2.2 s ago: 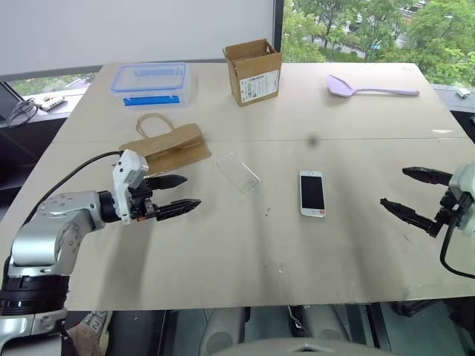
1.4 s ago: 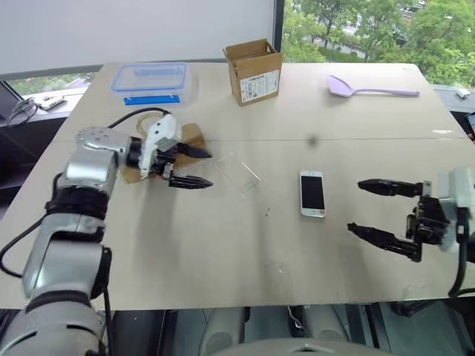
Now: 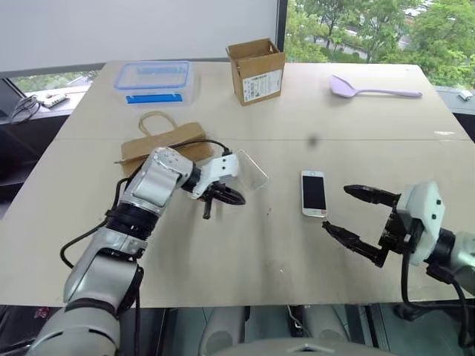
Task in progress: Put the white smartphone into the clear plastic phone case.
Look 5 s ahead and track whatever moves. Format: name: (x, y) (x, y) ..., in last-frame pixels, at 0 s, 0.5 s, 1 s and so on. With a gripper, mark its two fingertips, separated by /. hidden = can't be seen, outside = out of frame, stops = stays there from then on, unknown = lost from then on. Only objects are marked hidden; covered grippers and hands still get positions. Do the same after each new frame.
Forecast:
clear plastic phone case: (247, 171) (246, 170) (250, 168) (250, 165) (249, 165) (248, 165) (248, 165) (246, 166) (258, 184) (268, 199) (265, 201)
left gripper: (244, 200)/(245, 202) (247, 181)/(247, 192) (239, 178)/(238, 189) (240, 178)/(238, 184) (239, 164)/(235, 178) (237, 163)/(233, 177) (238, 168)/(236, 175) (240, 174)/(240, 177) (254, 192)/(253, 195) (266, 207)/(265, 210) (266, 208)/(265, 217)
right gripper: (344, 188)/(323, 224) (345, 194)/(323, 230) (346, 193)/(323, 229) (346, 191)/(323, 227) (341, 187)/(321, 224) (343, 185)/(324, 222) (348, 186)/(329, 222) (352, 190)/(332, 225) (356, 194)/(334, 228) (358, 197)/(335, 230) (352, 194)/(327, 224)

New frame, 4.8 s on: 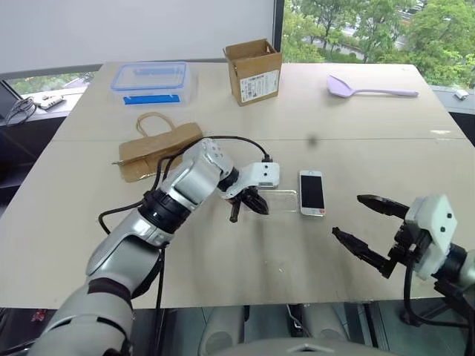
clear plastic phone case: (270, 201) (258, 202) (257, 202) (257, 203) (255, 203) (257, 203) (255, 203) (254, 202) (254, 201) (254, 201) (245, 202)
white smartphone: (312, 194) (312, 194) (313, 194) (313, 193) (311, 193) (308, 192) (305, 192) (303, 191) (303, 192) (306, 194) (300, 197)
left gripper: (268, 211)/(267, 214) (264, 205)/(263, 221) (253, 188)/(256, 214) (245, 182)/(252, 214) (241, 192)/(248, 225) (240, 188)/(248, 221) (239, 184)/(249, 217) (237, 179)/(249, 209) stops
right gripper: (357, 197)/(332, 230) (344, 190)/(318, 215) (336, 191)/(310, 212) (344, 192)/(322, 213) (337, 193)/(318, 215) (319, 185)/(302, 211) (340, 185)/(323, 209) (329, 181)/(313, 207) (319, 163)/(306, 186) (307, 158)/(298, 171) (330, 160)/(321, 187)

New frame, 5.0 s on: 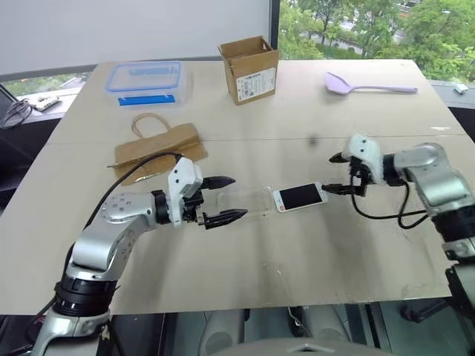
white smartphone: (300, 197) (300, 197) (300, 197) (298, 197) (300, 196) (298, 193) (297, 190) (290, 184) (266, 191) (255, 200) (254, 201)
left gripper: (236, 181)/(248, 211) (232, 187)/(242, 218) (221, 192)/(229, 227) (212, 197)/(217, 234) (215, 186)/(220, 222) (210, 186)/(217, 220) (205, 186)/(215, 218) (200, 187)/(211, 217) (194, 197)/(204, 228) (192, 203)/(202, 235) (195, 199)/(206, 230)
right gripper: (330, 160)/(321, 187) (304, 174)/(306, 205) (301, 180)/(302, 207) (299, 185)/(301, 208) (301, 185)/(303, 208) (300, 182)/(302, 206) (300, 179)/(300, 203) (293, 173)/(292, 197) (269, 179)/(270, 204) (258, 186)/(260, 212) (258, 185)/(260, 212)

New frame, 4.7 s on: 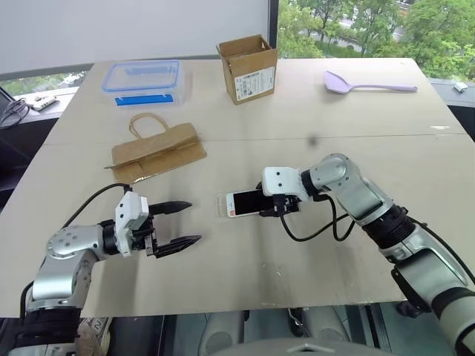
clear plastic phone case: (245, 204) (247, 203) (250, 202) (251, 201) (253, 200) (269, 199) (280, 196) (281, 192) stops
white smartphone: (253, 202) (255, 201) (257, 199) (258, 198) (259, 198) (276, 197) (288, 194) (290, 191) stops
left gripper: (192, 204)/(202, 237) (197, 195)/(208, 226) (203, 186)/(214, 215) (210, 187)/(219, 206) (221, 198)/(222, 203) (240, 199)/(240, 201) (251, 196)/(251, 198) (249, 194)/(249, 196) (246, 195)/(246, 198) (241, 197)/(241, 200) (239, 198)/(239, 200)
right gripper: (257, 188)/(259, 214) (258, 183)/(260, 212) (260, 177)/(261, 210) (262, 173)/(262, 207) (265, 169)/(265, 204) (274, 171)/(273, 206) (283, 174)/(281, 207) (283, 166)/(278, 200) (305, 160)/(299, 186) (323, 173)/(320, 183) (318, 183)/(317, 186)

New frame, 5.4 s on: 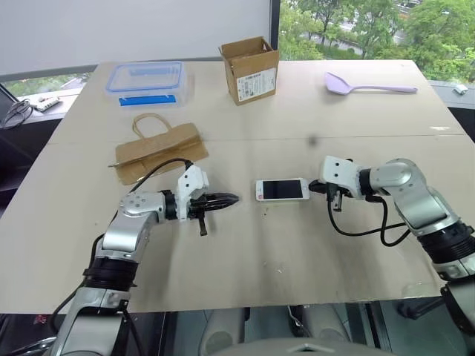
left gripper: (239, 197)/(239, 200) (240, 197)/(240, 199) (234, 200)/(234, 202) (233, 201)/(233, 204) (232, 201)/(232, 203) (234, 199)/(234, 201) (242, 195)/(242, 197) (252, 196)/(252, 198) (254, 196)/(254, 198) (255, 194)/(255, 196) (264, 186)/(264, 189)
right gripper: (309, 185)/(309, 188) (286, 174)/(286, 177) (258, 194)/(258, 197) (258, 193)/(258, 196) (257, 189)/(257, 192) (266, 185)/(266, 188) (300, 174)/(300, 177) (311, 185)/(311, 188) (309, 185)/(309, 188) (305, 181)/(305, 184) (311, 175)/(311, 178)

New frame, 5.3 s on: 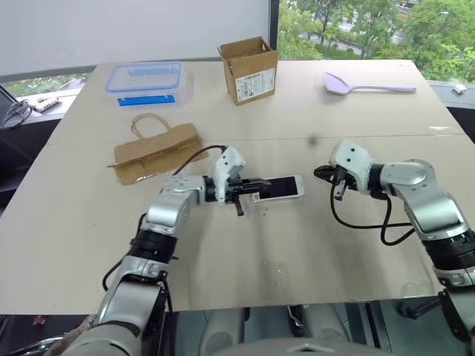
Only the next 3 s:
left gripper: (270, 182)/(270, 185) (269, 187)/(269, 190) (267, 189)/(267, 191) (267, 193)/(267, 196) stops
right gripper: (314, 171)/(314, 174) (299, 175)/(299, 178) (295, 184)/(295, 186) (295, 185)/(295, 187) (293, 186)/(293, 189) (294, 189)/(294, 192) (293, 191)/(293, 194)

